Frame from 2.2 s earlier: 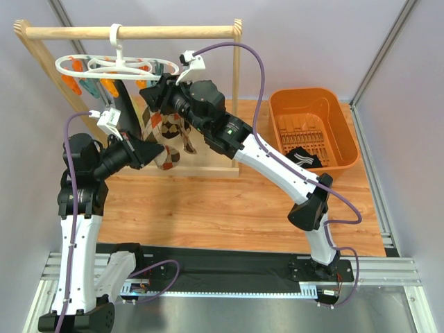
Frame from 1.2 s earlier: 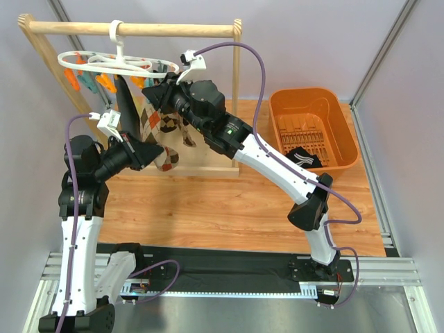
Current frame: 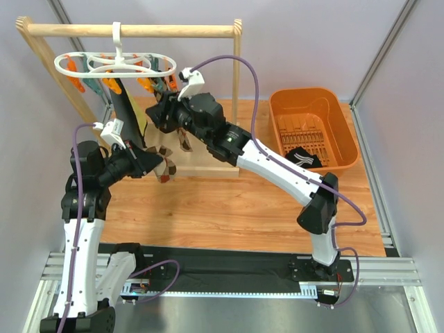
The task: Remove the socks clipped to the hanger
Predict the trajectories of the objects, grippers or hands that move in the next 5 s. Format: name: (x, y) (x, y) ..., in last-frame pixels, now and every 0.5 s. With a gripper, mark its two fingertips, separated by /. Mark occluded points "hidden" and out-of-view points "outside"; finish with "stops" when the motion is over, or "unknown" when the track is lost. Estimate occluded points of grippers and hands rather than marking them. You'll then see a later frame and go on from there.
beige and red argyle sock: (161, 162) (170, 164) (197, 155) (284, 134) (296, 150) stops
beige and red argyle sock: (178, 123) (177, 113) (180, 118) (180, 117) (179, 117) (180, 117) (180, 117) (183, 121) (185, 132) (178, 135) (174, 135)
brown argyle sock: (173, 107) (172, 100) (175, 103) (174, 101) (173, 101) (174, 101) (174, 101) (174, 101) (178, 103) (182, 104) (182, 104)
brown argyle sock: (164, 108) (158, 104) (164, 108) (162, 105) (161, 105) (163, 105) (163, 105) (163, 105) (169, 105) (177, 105) (179, 105)
grey and yellow cloth: (129, 114) (126, 114) (128, 114) (128, 114) (127, 115) (129, 115) (129, 115) (129, 115) (133, 114) (139, 112) (139, 112)
robot's left gripper: (161, 157)/(161, 157) (168, 159)/(168, 159) (176, 154)/(178, 155) (159, 154)/(174, 150) (143, 158)/(162, 156) (143, 166)/(162, 163) (144, 167)/(162, 164) (147, 166)/(163, 164) (154, 148)/(171, 150) (167, 138)/(182, 143) (168, 136)/(180, 138)
robot's right gripper: (147, 110)/(161, 107) (173, 163)/(186, 144) (186, 170)/(187, 169) (297, 132)/(297, 132) (301, 139)/(320, 145) (207, 119)/(224, 109) (175, 116)/(190, 106) (179, 104)/(179, 104) (182, 105)/(182, 105) (174, 113)/(174, 113) (168, 118)/(168, 118)

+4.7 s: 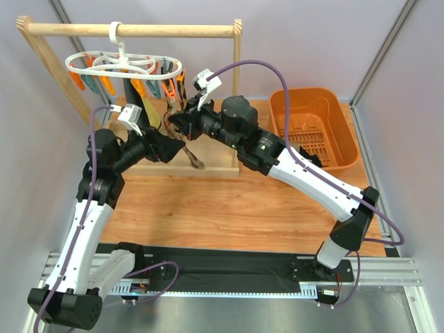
beige and red argyle sock: (178, 135) (171, 135) (168, 135) (172, 140) (174, 145) (174, 145) (174, 146) (176, 161) (175, 170) (184, 173) (219, 158)
brown argyle sock: (182, 104) (182, 104) (179, 104) (184, 108) (185, 110) (184, 109) (188, 112) (186, 110) (179, 107) stops
brown argyle sock: (178, 105) (179, 105) (175, 105) (179, 108) (180, 110) (180, 110) (184, 114) (179, 110) (170, 108) stops
robot's left gripper: (169, 137)/(184, 141) (172, 137)/(172, 137) (172, 142)/(172, 142) (174, 147)/(174, 147) (181, 153)/(181, 153) (181, 153)/(181, 153) (181, 153)/(181, 153) (180, 164)/(180, 164) (177, 161)/(177, 161) (186, 161)/(186, 161) (188, 157)/(193, 158)
robot's right gripper: (170, 117)/(170, 117) (168, 118)/(169, 118) (171, 102)/(188, 95) (164, 97)/(183, 85) (155, 97)/(171, 89) (155, 93)/(166, 88) (158, 88)/(161, 87) (158, 88)/(161, 87) (164, 111)/(180, 104) (193, 174)/(200, 156) (209, 168)/(209, 168)

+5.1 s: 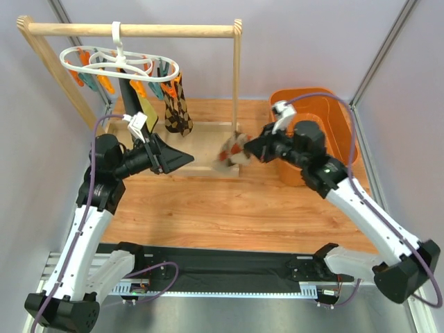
beige and red argyle sock: (232, 151) (307, 129) (313, 143) (316, 153) stops
brown argyle sock: (180, 107) (180, 107) (180, 107) (180, 107) (179, 112) (173, 129) (169, 135) (164, 143) (162, 140) stops
brown argyle sock: (173, 108) (171, 108) (171, 108) (171, 108) (172, 108) (173, 110) (172, 115) (172, 116) (170, 117) (169, 117) (173, 115)
grey and yellow cloth: (137, 110) (133, 110) (135, 110) (135, 110) (135, 111) (138, 113) (151, 111) (148, 111) (148, 110) (149, 109) (143, 108)
robot's left gripper: (183, 156)/(193, 157) (152, 163)/(173, 163) (147, 167)/(168, 166) (147, 167)/(168, 166) (147, 167)/(167, 165) (148, 165)/(168, 164) (154, 160)/(172, 162) (152, 145)/(169, 148) (163, 142)/(163, 142) stops
robot's right gripper: (244, 146)/(244, 146) (310, 123)/(311, 123) (239, 133)/(258, 130) (180, 115)/(199, 108) (178, 106)/(180, 105) (172, 119)/(173, 118) (162, 132)/(162, 132) (158, 133)/(158, 133) (159, 132)/(168, 128) (169, 85)/(188, 86) (165, 92)/(183, 93)

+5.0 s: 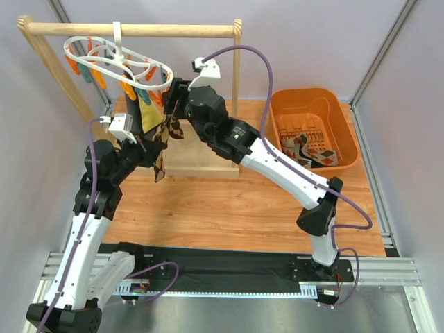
brown argyle sock: (162, 137) (162, 138) (161, 138) (156, 144) (141, 139) (139, 146) (145, 152) (152, 157) (157, 159) stops
brown argyle sock: (173, 115) (174, 117) (173, 115) (174, 117) (171, 125) (169, 125) (169, 127) (169, 131) (168, 127) (168, 133) (166, 132)
white clip hanger: (119, 62) (121, 62) (123, 64) (121, 64) (122, 66) (123, 67) (123, 68) (123, 68) (123, 68) (125, 68) (127, 69)
grey and yellow cloth: (143, 108) (147, 108) (146, 109) (145, 110) (157, 115) (153, 115) (150, 113) (148, 112) (149, 111) (156, 112) (160, 112)
robot's left gripper: (163, 143)/(163, 143) (163, 142)/(163, 142) (161, 143)/(161, 143) (157, 147)/(157, 147) (135, 140)/(135, 140) (134, 149)/(134, 149) (149, 153)/(149, 153) (156, 161)/(156, 161) (160, 159)/(160, 159) stops
robot's right gripper: (165, 94)/(183, 95) (163, 89)/(181, 90) (160, 86)/(177, 87) (161, 109)/(180, 106) (172, 105)/(182, 95) (159, 114)/(161, 102) (160, 113)/(161, 101) (167, 109)/(167, 97) (161, 108)/(159, 97) (157, 106)/(154, 98) (155, 101)/(153, 96)

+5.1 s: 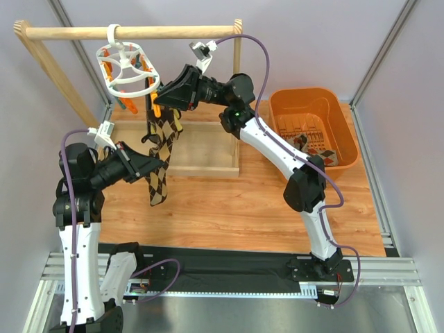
brown argyle sock: (158, 160) (159, 173) (159, 187) (165, 182) (183, 179) (231, 172) (291, 156) (319, 150) (318, 149) (318, 149) hidden
brown argyle sock: (165, 130) (166, 129) (165, 122) (165, 116) (166, 117) (166, 117) (166, 118) (166, 119) (166, 117) (166, 118) (159, 123)
grey and yellow cloth: (161, 112) (161, 114) (156, 110) (148, 103) (159, 105) (152, 105) (149, 105) (152, 106) (150, 105) (151, 105) (158, 105)
robot's left gripper: (162, 161)/(162, 161) (162, 168)/(162, 168) (164, 171)/(164, 171) (169, 164)/(169, 164) (189, 160)/(189, 160) (184, 157)/(192, 155) (158, 172)/(172, 171) (152, 172)/(167, 170) (150, 148)/(165, 145) (157, 138)/(171, 134) (166, 134)/(166, 134)
robot's right gripper: (154, 99)/(153, 97) (153, 97)/(153, 97) (156, 112)/(155, 107) (179, 158)/(178, 148) (187, 194)/(187, 192) (222, 182)/(222, 182) (300, 144)/(300, 144) (302, 133)/(319, 139) (289, 155)/(308, 160) (282, 156)/(299, 157) (275, 158)/(291, 158)

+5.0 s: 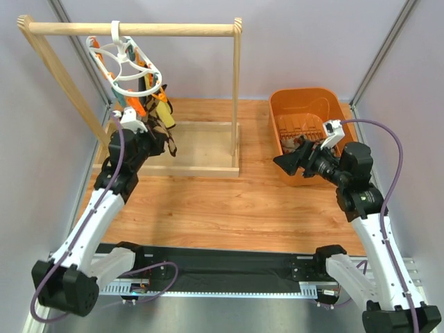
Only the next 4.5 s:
brown argyle sock: (158, 123) (150, 136) (148, 140) (139, 138) (131, 136) (131, 136) (136, 137) (141, 135) (153, 133) (156, 131)
grey and yellow cloth: (159, 105) (163, 110) (163, 111) (163, 112) (163, 113) (163, 113) (165, 113) (163, 109) (160, 99) (165, 105)
robot's left gripper: (165, 135)/(165, 135) (161, 161)/(161, 161) (154, 166)/(154, 166) (141, 166)/(141, 166) (124, 159)/(124, 159) (128, 157)/(128, 157) (136, 160)/(136, 160) (137, 157)/(138, 156) (134, 147)/(141, 143) (139, 128)/(149, 127)
robot's right gripper: (273, 159)/(289, 158) (225, 152)/(239, 137) (188, 105)/(198, 91) (166, 97)/(173, 84) (156, 99)/(162, 88) (150, 104)/(156, 91) (144, 103)/(147, 88) (142, 103)/(144, 92) (146, 114)/(150, 99) (149, 117)/(151, 102)

